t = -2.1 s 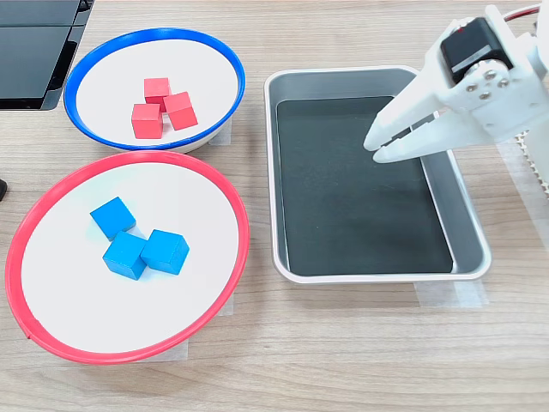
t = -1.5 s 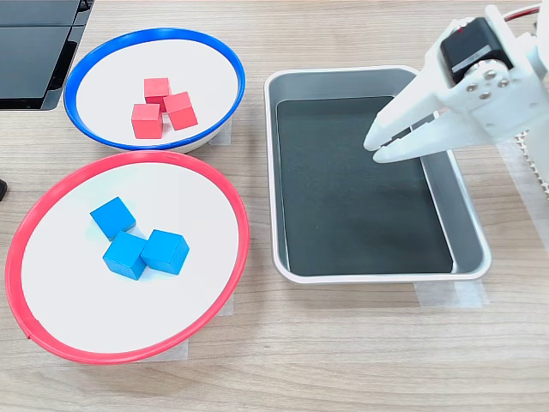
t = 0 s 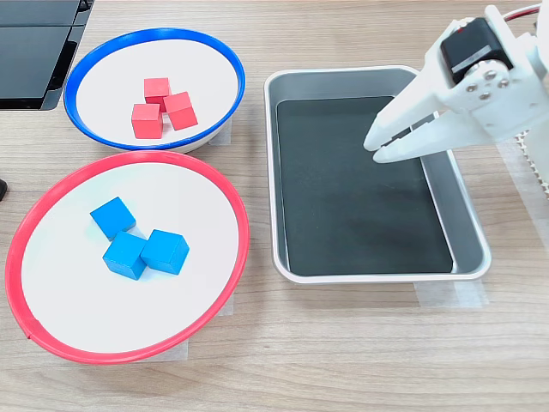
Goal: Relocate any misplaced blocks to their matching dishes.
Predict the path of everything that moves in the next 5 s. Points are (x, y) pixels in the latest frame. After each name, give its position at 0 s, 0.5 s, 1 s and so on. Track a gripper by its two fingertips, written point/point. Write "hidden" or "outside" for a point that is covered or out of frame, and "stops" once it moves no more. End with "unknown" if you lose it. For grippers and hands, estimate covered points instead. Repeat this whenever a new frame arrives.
blue cube: (165, 251) (165, 251) (165, 251) (165, 251) (165, 251) (165, 249) (162, 218) (156, 113) (180, 110) (166, 120) (160, 124)
red cube: (147, 121) hidden hidden hidden hidden (147, 121) (147, 121) (147, 121) (146, 120) (140, 112) (138, 109)
gripper: (380, 133)/(379, 132) (350, 77)/(350, 77) (208, 122)/(208, 122) (157, 196)/(139, 225) (176, 231)/(161, 262) (172, 232)/(166, 245) (158, 216)/(157, 217) (161, 99)/(161, 100) (188, 109)/(184, 112) (189, 102)/(161, 121) (206, 68)/(188, 88)

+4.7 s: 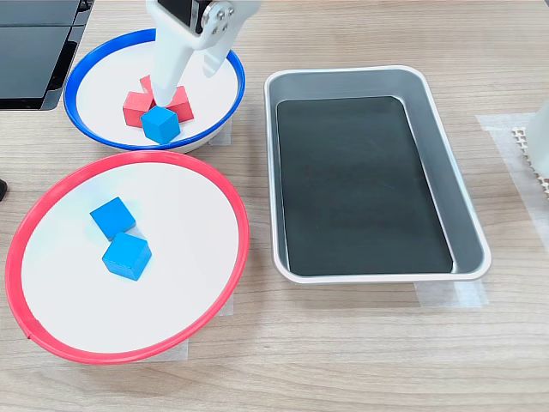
blue cube: (160, 124) (160, 124) (160, 124) (159, 124) (154, 124) (149, 124) (148, 125) (146, 125) hidden hidden hidden
blue cube: (127, 256) (127, 256) (127, 256) (127, 256) (127, 256) (127, 256) (127, 256) (127, 256) (126, 257) (119, 261) (112, 265)
red cube: (177, 105) (176, 104) (176, 104) (176, 104) (176, 105) (177, 102) (174, 92) (161, 98) (142, 171) (142, 214) (143, 257)
gripper: (203, 76)/(177, 94) (181, 65)/(166, 87) (177, 60)/(173, 86) (175, 87)/(173, 112) (173, 88)/(172, 111) (169, 85)/(168, 96) (171, 91)/(170, 91) (147, 72)/(147, 73) (139, 173)/(138, 174) (189, 232)/(182, 255) (176, 235)/(163, 266)

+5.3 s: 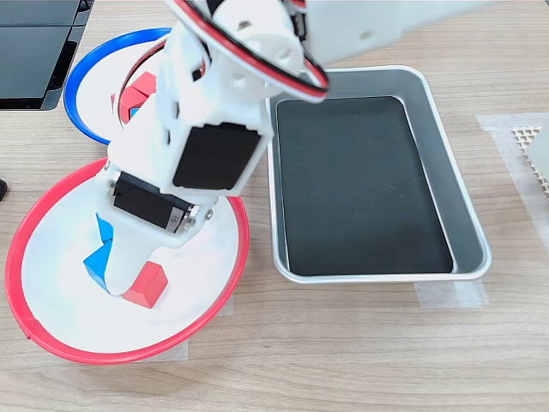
blue cube: (108, 267) (108, 267) (108, 267) (108, 267) (122, 257) (112, 248) (118, 179) (159, 65) (178, 89) (178, 100) (178, 100)
blue cube: (115, 225) hidden hidden hidden hidden hidden hidden (102, 232) stops
red cube: (143, 283) (142, 282) (142, 282) (142, 282) (145, 281) (150, 283) (155, 285) stops
gripper: (153, 234)/(132, 264) (155, 238)/(122, 265) (142, 244)/(112, 269) (135, 238)/(108, 259) (133, 239)/(125, 246) (132, 246)/(131, 247) (105, 155)/(104, 156) (158, 50)/(158, 51) (171, 83)/(167, 91) (179, 84)/(165, 97) (183, 58)/(167, 67)

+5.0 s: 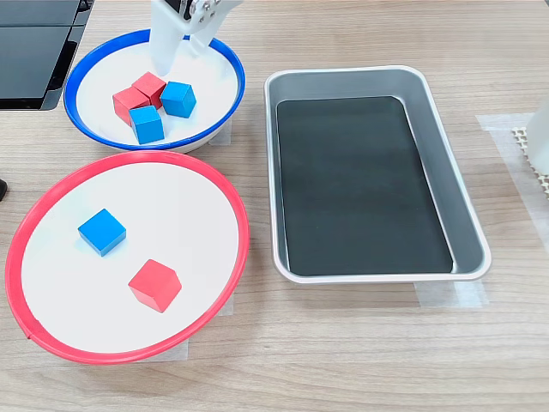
blue cube: (147, 124) (147, 124) (147, 124) (146, 124) (142, 124) (131, 128) (141, 124) (141, 124) (141, 124) (141, 124) hidden
red cube: (149, 90) (149, 90) (149, 90) (149, 90) (149, 90) (150, 94) (152, 91) (160, 83) (138, 75) (134, 113) (151, 213)
red cube: (130, 106) (130, 106) (130, 106) (130, 105) (130, 105) (130, 102) (118, 94) (124, 95) (141, 101) (151, 104) hidden
gripper: (183, 58)/(167, 67) (176, 68)/(159, 79) (182, 77)/(167, 89) (186, 82)/(173, 93) (178, 91)/(164, 104) (167, 94)/(152, 107) (160, 78)/(143, 92) (160, 72)/(152, 80) (160, 80)/(160, 81) (125, 100)/(124, 101) (162, 191)/(160, 193)

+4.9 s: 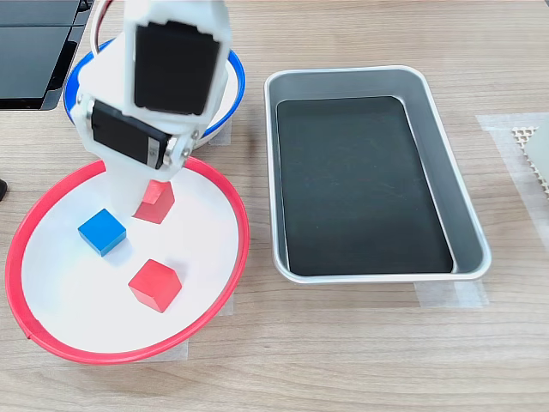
blue cube: (102, 232) (106, 236) (106, 237) (108, 238) (132, 226) (136, 231) (117, 204) (103, 109) (157, 98) (164, 116) (166, 124)
red cube: (153, 201) (145, 250) (144, 249) (144, 249) (148, 251) (157, 252) stops
gripper: (152, 184)/(152, 185) (163, 195)/(144, 219) (141, 207)/(112, 232) (134, 210)/(108, 232) (133, 208)/(129, 212) (138, 214)/(137, 214) (112, 198)/(111, 199) (101, 83)/(100, 84) (149, 89)/(149, 90) (158, 107)/(149, 120) (136, 83)/(124, 95)

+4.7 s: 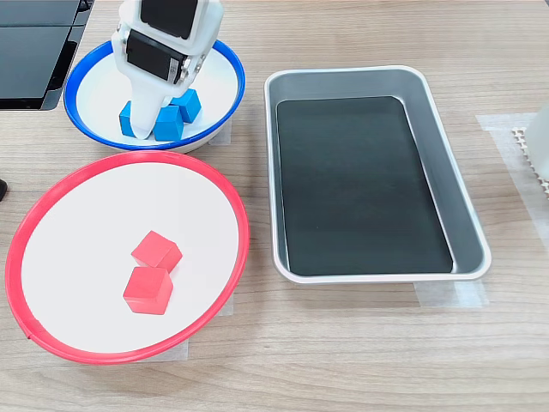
blue cube: (136, 119) (136, 119) (136, 119) (136, 119) (151, 122) (170, 124) (173, 124) (173, 124) hidden hidden hidden
blue cube: (183, 105) (183, 105) (183, 105) (183, 105) (183, 104) (190, 99) (192, 97) (193, 97) (193, 97) hidden hidden
blue cube: (166, 124) (166, 124) (166, 124) (166, 124) (177, 124) (195, 117) (199, 116) stops
red cube: hidden hidden (151, 101) (151, 101) (151, 101) (156, 99) (148, 105) (126, 124) (108, 196) (108, 246) (112, 257)
gripper: (158, 107)/(147, 123) (123, 56)/(110, 68) (120, 62)/(107, 74) (130, 74)/(117, 89) (141, 99)/(128, 117) (158, 104)/(145, 123) (160, 103)/(159, 104) (131, 90)/(130, 90) (119, 203)/(118, 204) (122, 236)/(113, 249) (131, 222)/(109, 252)

